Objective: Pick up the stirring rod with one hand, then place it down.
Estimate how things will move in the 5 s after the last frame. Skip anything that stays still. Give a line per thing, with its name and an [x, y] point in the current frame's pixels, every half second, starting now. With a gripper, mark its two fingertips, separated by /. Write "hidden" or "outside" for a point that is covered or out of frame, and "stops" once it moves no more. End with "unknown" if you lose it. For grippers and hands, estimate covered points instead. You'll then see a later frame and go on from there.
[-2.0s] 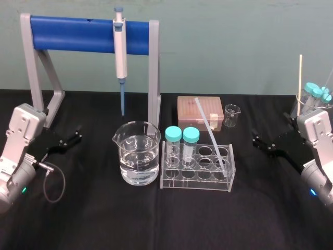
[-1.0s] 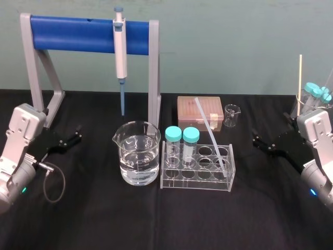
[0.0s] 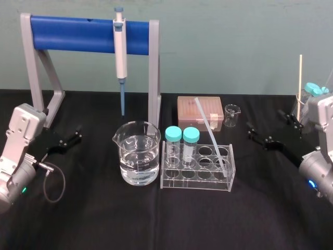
white translucent stirring rod: [212, 137] [212, 137] [212, 137] [212, 137] [212, 137] [212, 137] [212, 137] [215, 135] [216, 135] [218, 128] [226, 114]
robot's right gripper: [249, 125]/[278, 113] [221, 120]/[247, 109] [200, 120]/[225, 106] [190, 114]/[215, 101] [186, 112]/[210, 100] [185, 112]/[209, 99] [187, 110]/[206, 100] [194, 107]/[201, 104] [197, 106]/[200, 105] [200, 100]/[202, 99] [211, 85]/[213, 84]

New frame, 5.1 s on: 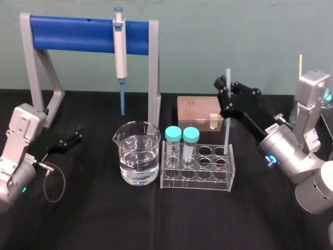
white translucent stirring rod: [228, 111] [247, 83] [254, 84] [254, 85] [252, 85] [251, 86] [251, 86] [249, 89] [244, 93] [240, 97] [235, 101]
robot's right gripper: [214, 81]/[216, 80] [235, 48]/[238, 47] [245, 46]/[248, 45] [245, 47]/[248, 46] [244, 47]/[246, 46] [242, 48]/[245, 47] [241, 49]/[244, 48] [241, 50]/[243, 49] [241, 50]/[244, 49] [239, 53]/[242, 52] [222, 68]/[225, 67]

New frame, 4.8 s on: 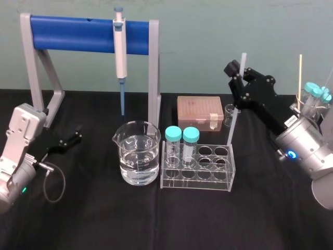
white translucent stirring rod: [237, 99] [232, 104] [226, 108] [221, 113] [220, 120] [219, 126] [219, 128] [220, 129] [219, 129] [216, 132] [213, 135]
robot's right gripper: [229, 61]/[231, 60] [217, 75]/[220, 74] [214, 75]/[216, 73] [208, 80]/[211, 79] [206, 89]/[208, 88] [206, 94]/[208, 93] [205, 96]/[207, 95] [205, 99]/[207, 97] [205, 99]/[208, 97] [198, 100]/[211, 93] [193, 103]/[216, 91]

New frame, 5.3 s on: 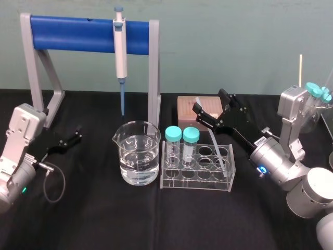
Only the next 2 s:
robot's right gripper: [193, 103]/[217, 91] [219, 86]/[246, 77] [245, 106]/[274, 101] [242, 118]/[270, 111] [242, 117]/[269, 110]

